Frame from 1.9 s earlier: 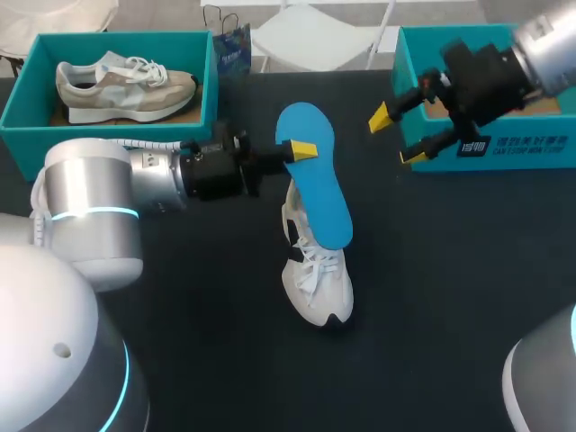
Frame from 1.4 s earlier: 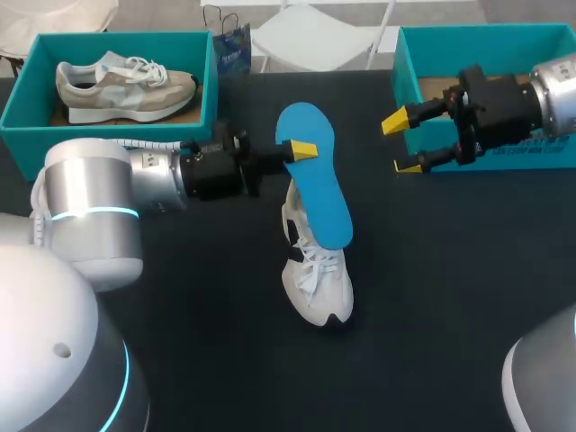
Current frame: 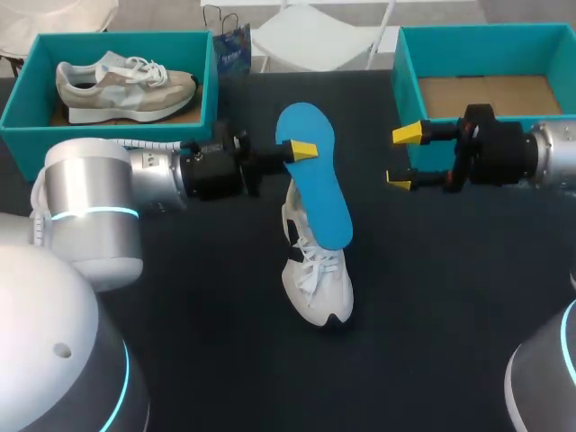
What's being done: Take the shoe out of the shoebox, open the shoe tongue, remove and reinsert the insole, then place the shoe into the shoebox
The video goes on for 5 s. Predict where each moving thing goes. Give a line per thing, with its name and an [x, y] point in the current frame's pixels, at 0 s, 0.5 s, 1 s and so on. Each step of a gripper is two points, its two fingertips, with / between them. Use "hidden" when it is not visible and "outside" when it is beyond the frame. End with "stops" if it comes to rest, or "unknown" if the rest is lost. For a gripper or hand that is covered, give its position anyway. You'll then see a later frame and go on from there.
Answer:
blue and black insole: [315, 175] [315, 172] [316, 160] [315, 147] [313, 140] [312, 133] [311, 118] [312, 103] [309, 125] [306, 147] [307, 158]
robot's left gripper: [316, 156]/[316, 154] [316, 157]/[316, 155] [323, 154]/[323, 153] [322, 151]/[322, 152] [323, 154]/[323, 155] [316, 131]/[316, 133] [316, 133]/[316, 136] [319, 109]/[319, 112] [304, 129]/[305, 132] [308, 145]/[308, 149] [308, 155]/[308, 158]

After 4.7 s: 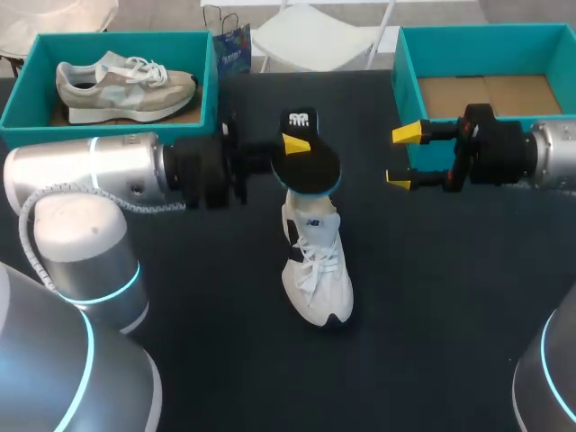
blue and black insole: [305, 156] [308, 159] [308, 159] [301, 164] [311, 153] [338, 150] [347, 151] [356, 152] [365, 148] [370, 130] [376, 111]
robot's left gripper: [309, 152]/[309, 155] [309, 156]/[309, 159] [309, 156]/[309, 159] [305, 162]/[305, 165] [316, 154]/[316, 156] [342, 150]/[342, 152] [359, 151]/[358, 153] [364, 150]/[363, 152] [351, 118]/[351, 148] [308, 102]/[309, 152] [296, 102]/[300, 156]
robot's right gripper: [392, 144]/[386, 178] [391, 143]/[386, 178] [391, 143]/[386, 178] [391, 143]/[386, 178] [374, 150]/[371, 185] [359, 159]/[357, 182] [354, 167]/[353, 178] [354, 170]/[354, 172] [362, 161]/[361, 163] [367, 142]/[367, 143] [363, 139]/[363, 140]

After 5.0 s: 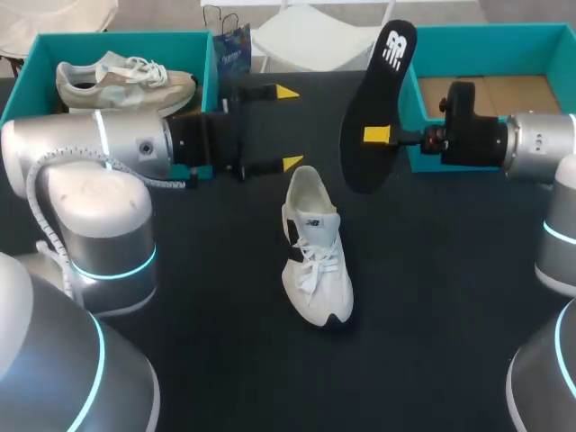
blue and black insole: [376, 111] [371, 108] [352, 104] [327, 108] [315, 115] [312, 121] [307, 132] [308, 146] [308, 165] [308, 174] [307, 176]
robot's left gripper: [296, 102]/[300, 156] [286, 121]/[289, 172] [262, 151]/[257, 198] [255, 178]/[251, 223] [262, 191]/[262, 236] [262, 194]/[265, 237] stops
robot's right gripper: [363, 139]/[363, 140] [361, 143]/[361, 143] [347, 139]/[347, 139] [320, 145]/[320, 144] [308, 152]/[307, 152] [307, 155]/[307, 155] [301, 166]/[301, 165] [303, 177]/[303, 176] [305, 195]/[304, 194] [307, 209]/[307, 208] [304, 203]/[302, 198]

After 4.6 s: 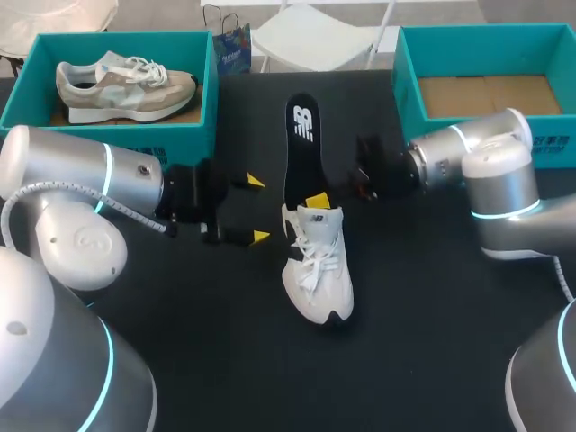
blue and black insole: [308, 175] [307, 176] [307, 181] [309, 196] [310, 203] [310, 212] [310, 220] [311, 222] [311, 223] [314, 231] [313, 229]
robot's right gripper: [307, 208]/[306, 207] [304, 202]/[301, 197] [299, 194]/[299, 193] [304, 217]/[304, 217] [303, 217]/[302, 214] [304, 205]/[303, 202] [306, 223]/[305, 223] [304, 220]/[303, 218] [302, 203]/[301, 201] [305, 220]/[305, 220] [303, 213]/[303, 212]

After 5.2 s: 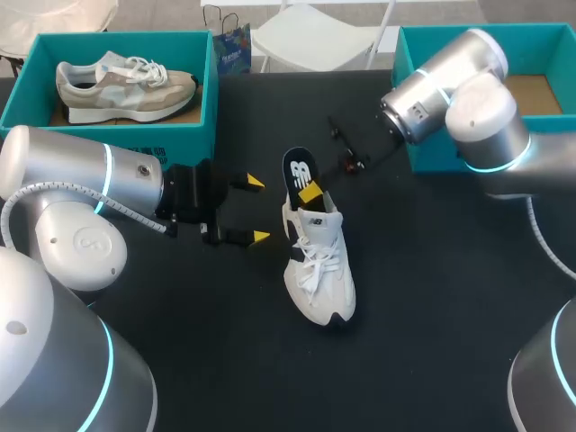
blue and black insole: [311, 222] [315, 222] [315, 227] [315, 229] [314, 231] [314, 235] [315, 242] [314, 240] [313, 233] [312, 225] [313, 224]
robot's right gripper: [302, 204]/[302, 203] [305, 208]/[305, 206] [307, 220]/[307, 220] [308, 230]/[308, 230] [306, 229]/[307, 228] [305, 210]/[306, 208] [309, 224]/[310, 224] [309, 229]/[310, 228] [306, 213]/[307, 213] [306, 198]/[306, 198] [309, 207]/[311, 205]

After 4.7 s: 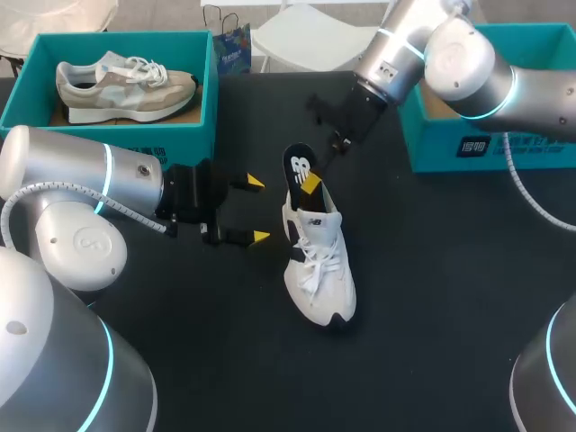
blue and black insole: [311, 222] [314, 225] [315, 231] [315, 239] [316, 241] [318, 247] [320, 246] [319, 245] [321, 242] [346, 233] [346, 233]
white sneaker with black toe tip: [318, 249] [318, 249] [318, 249] [318, 247] [319, 247] [319, 248] [320, 247] [320, 247] [320, 244] [343, 230] [343, 230]
robot's right gripper: [306, 195]/[306, 195] [311, 214]/[313, 212] [314, 225]/[314, 225] [315, 245]/[315, 245] [311, 227]/[314, 226] [315, 237]/[316, 237] [313, 242]/[315, 242] [311, 226]/[314, 224] [303, 205]/[306, 202] [302, 172]/[304, 167] [318, 158]/[320, 155]

